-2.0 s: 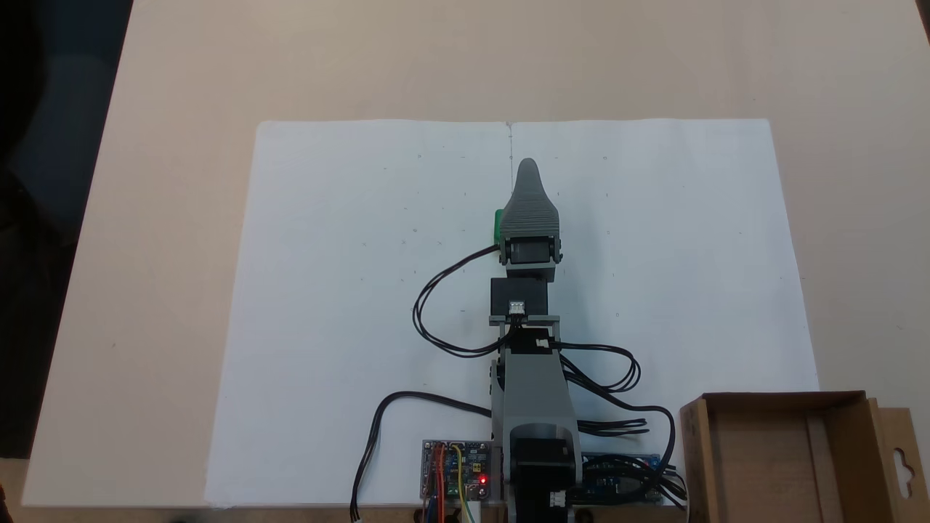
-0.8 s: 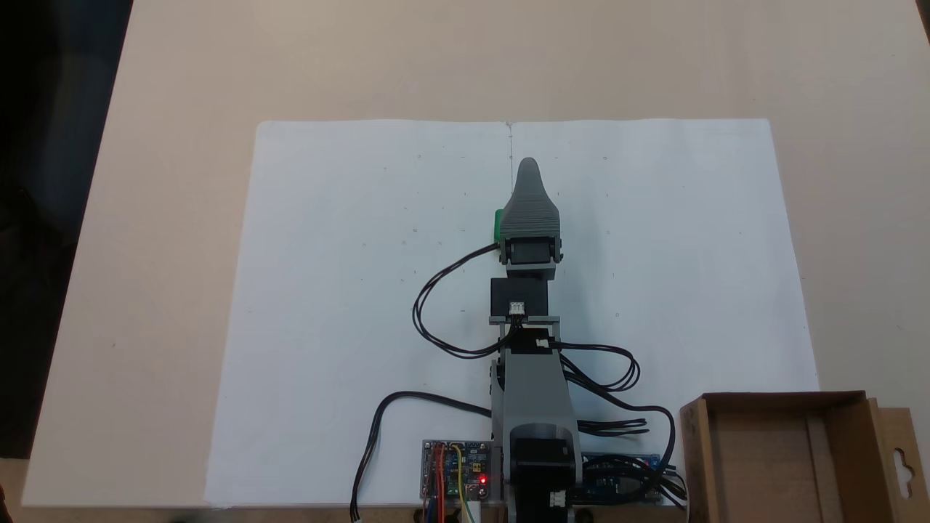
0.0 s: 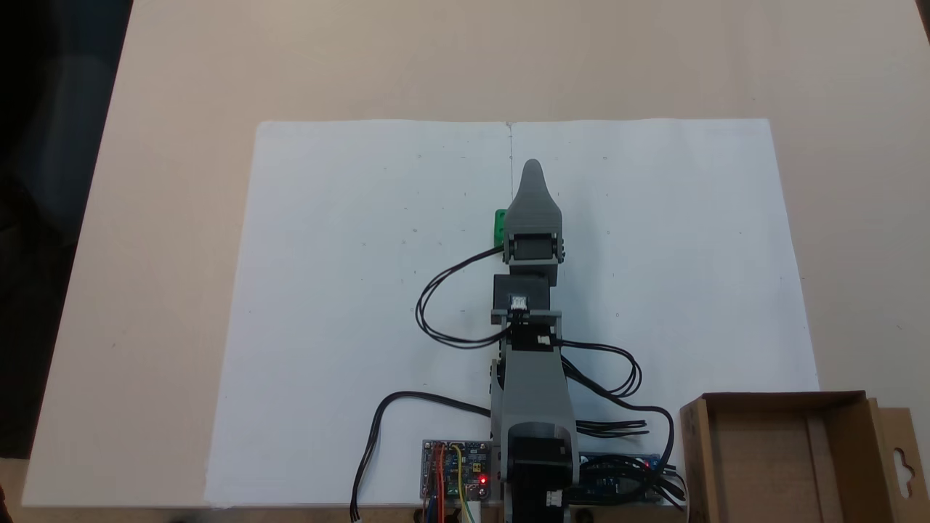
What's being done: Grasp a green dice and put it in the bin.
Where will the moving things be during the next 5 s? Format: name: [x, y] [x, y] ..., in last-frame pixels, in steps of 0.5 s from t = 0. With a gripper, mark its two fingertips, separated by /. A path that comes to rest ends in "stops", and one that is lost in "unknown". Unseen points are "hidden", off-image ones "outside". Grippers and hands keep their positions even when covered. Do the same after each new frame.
gripper: [535, 162]/[530, 185] [542, 149]/[537, 188] [550, 135]/[541, 184] [520, 208]/[514, 259] [516, 189]/[511, 237] [524, 185]/[512, 230] [523, 189]/[511, 232] [517, 180]/[505, 224] [516, 183]/[504, 226] [515, 186]/[503, 227] [515, 208]/[504, 248]

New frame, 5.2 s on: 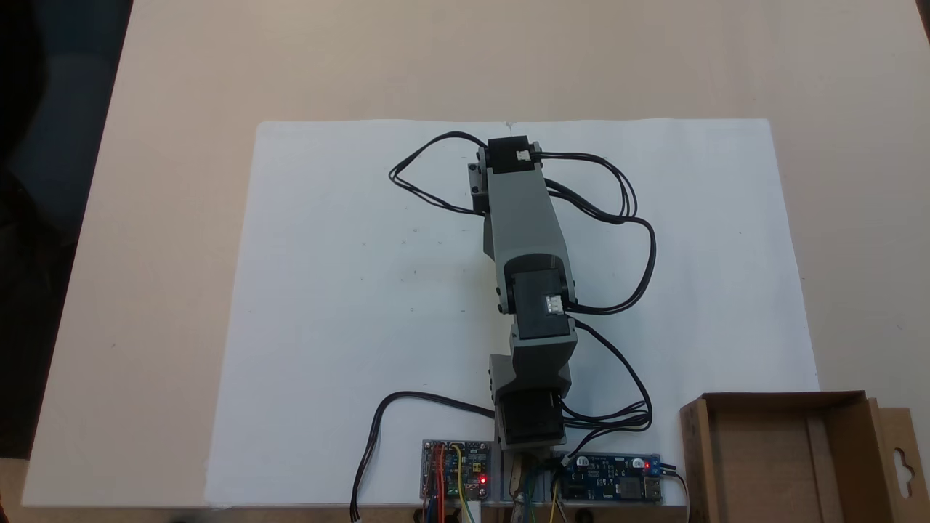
gripper: [511, 205]/[502, 246] [505, 200]/[500, 241] [505, 203]/[500, 243] [511, 203]/[507, 243] [514, 206]/[509, 245] [511, 215]/[508, 246] [510, 224]/[508, 246] [520, 215]/[516, 237] [553, 183]/[545, 206] [612, 161]/[598, 184] [702, 177]/[679, 198]

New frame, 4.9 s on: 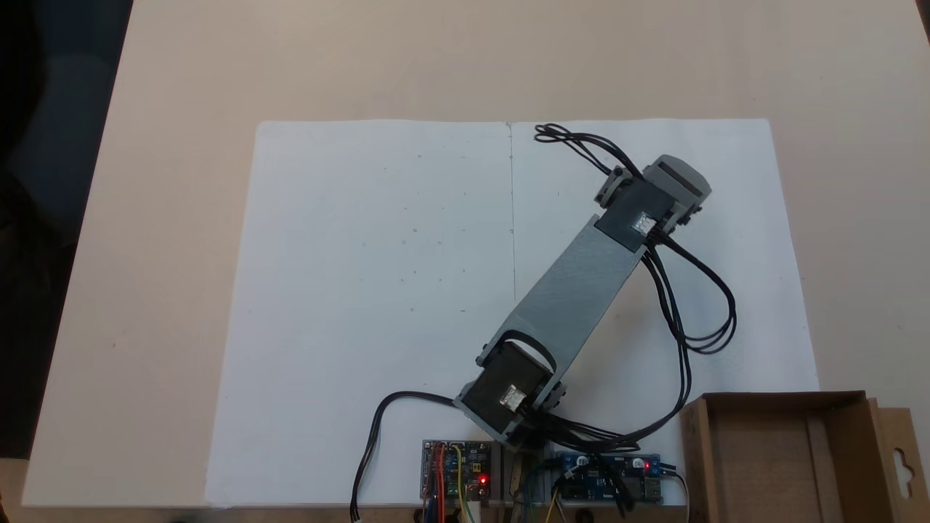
gripper: [689, 172]/[667, 194] [751, 214]/[723, 231] [795, 295]/[761, 303] [837, 356]/[800, 356] [847, 440]/[810, 434] [865, 464]/[811, 454] [900, 350]/[844, 356] [802, 125]/[750, 163] [629, 55]/[603, 108] [555, 139]/[540, 187] [540, 215]/[528, 257]

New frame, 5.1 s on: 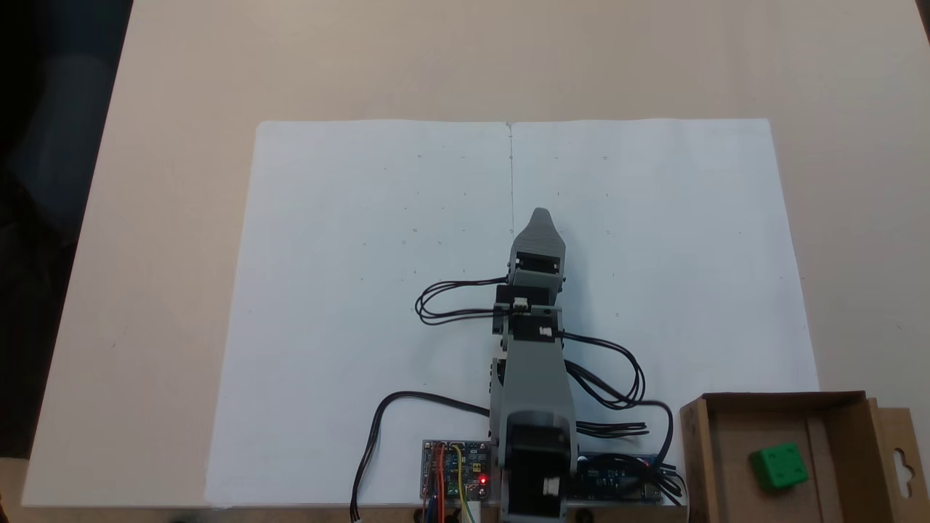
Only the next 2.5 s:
gripper: [540, 210]/[528, 251] [546, 181]/[532, 212] [542, 169]/[528, 189] stops

